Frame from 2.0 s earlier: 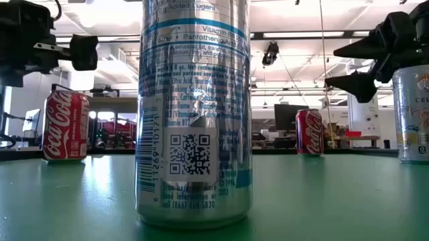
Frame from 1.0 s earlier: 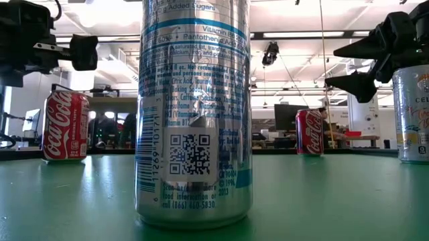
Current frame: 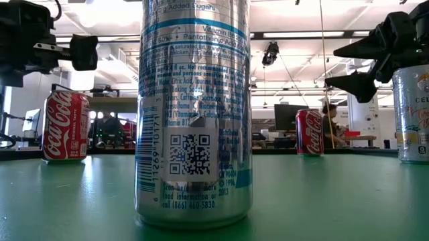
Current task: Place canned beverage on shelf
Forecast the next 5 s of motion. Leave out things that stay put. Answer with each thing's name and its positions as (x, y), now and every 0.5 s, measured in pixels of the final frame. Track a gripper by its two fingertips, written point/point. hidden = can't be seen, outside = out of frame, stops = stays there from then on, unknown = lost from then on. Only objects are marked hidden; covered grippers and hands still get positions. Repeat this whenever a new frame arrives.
robot's left gripper: (96, 41)/(49, 29) (96, 41)/(49, 29) (96, 41)/(49, 29) (96, 41)/(49, 29) (96, 41)/(49, 29) (96, 41)/(49, 29) (121, 64)/(112, 56) (120, 71)/(120, 62) (120, 85)/(126, 65) (122, 65)/(129, 45) (98, 79)/(122, 63)

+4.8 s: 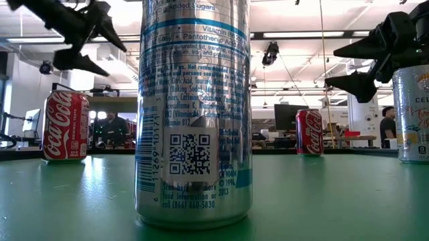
red Coca-Cola can: (66, 126) (66, 126) (66, 126) (66, 126) (66, 126) (66, 126) (68, 118) (73, 104) (77, 90) (97, 60) (95, 53)
robot's left gripper: (108, 77)/(126, 56) (82, 84)/(113, 72) (60, 81)/(101, 76) (34, 80)/(83, 81) (31, 93)/(82, 99) (27, 104)/(77, 108) (45, 114)/(87, 116) (62, 122)/(89, 122) (74, 83)/(102, 83) (93, 56)/(116, 52) (91, 51)/(111, 51)

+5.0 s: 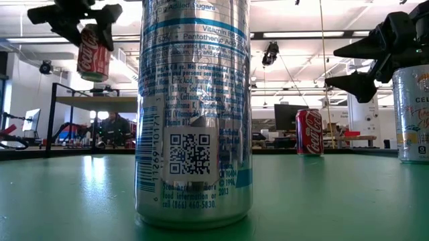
red Coca-Cola can: (95, 53) (103, 63) (110, 72) (114, 81) (112, 83) stops
robot's left gripper: (91, 51)/(111, 51) (98, 58)/(119, 60) (104, 70)/(124, 73) (106, 82)/(125, 83) (105, 81)/(123, 82) (105, 82)/(123, 84) (104, 83)/(123, 84) (95, 85)/(121, 83) (88, 78)/(117, 66) (45, 87)/(89, 73) outside/(8, 18)

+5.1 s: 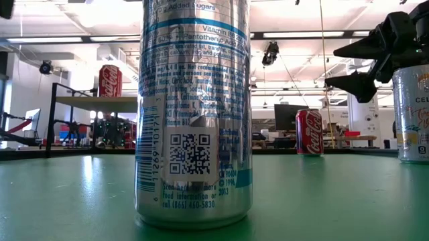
robot's left gripper: outside outside outside outside outside outside outside outside outside outside (54, 38)/(90, 33)

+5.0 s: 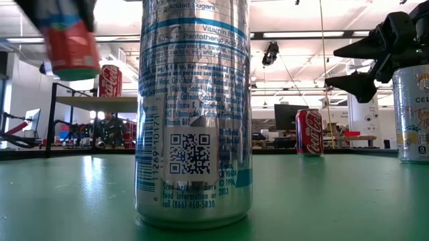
red and blue can: (67, 37) (107, 50) (146, 63) (142, 74) (141, 79) (142, 83) (142, 83) (141, 83) (142, 83) (146, 83) (146, 83)
robot's left gripper: (54, 38)/(90, 33) (104, 49)/(126, 45) (136, 66)/(154, 65) (132, 75)/(150, 75) (131, 81)/(148, 81) (132, 86)/(150, 86) (132, 87)/(150, 87) (128, 87)/(150, 87) (133, 72)/(157, 70) (137, 53)/(163, 50) (157, 59)/(181, 55)

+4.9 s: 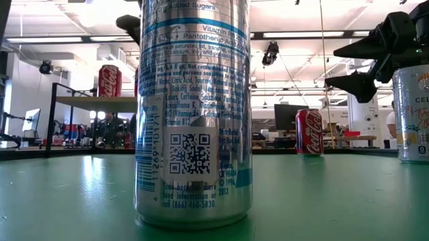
robot's left gripper: (150, 56)/(175, 53) (165, 73)/(187, 69) (162, 77)/(185, 75) (151, 78)/(176, 77) (152, 76)/(177, 73) (144, 59)/(175, 56) (168, 87)/(203, 82) (173, 83)/(209, 74) (200, 77)/(240, 65) (205, 95)/(248, 96) (210, 111)/(253, 109)

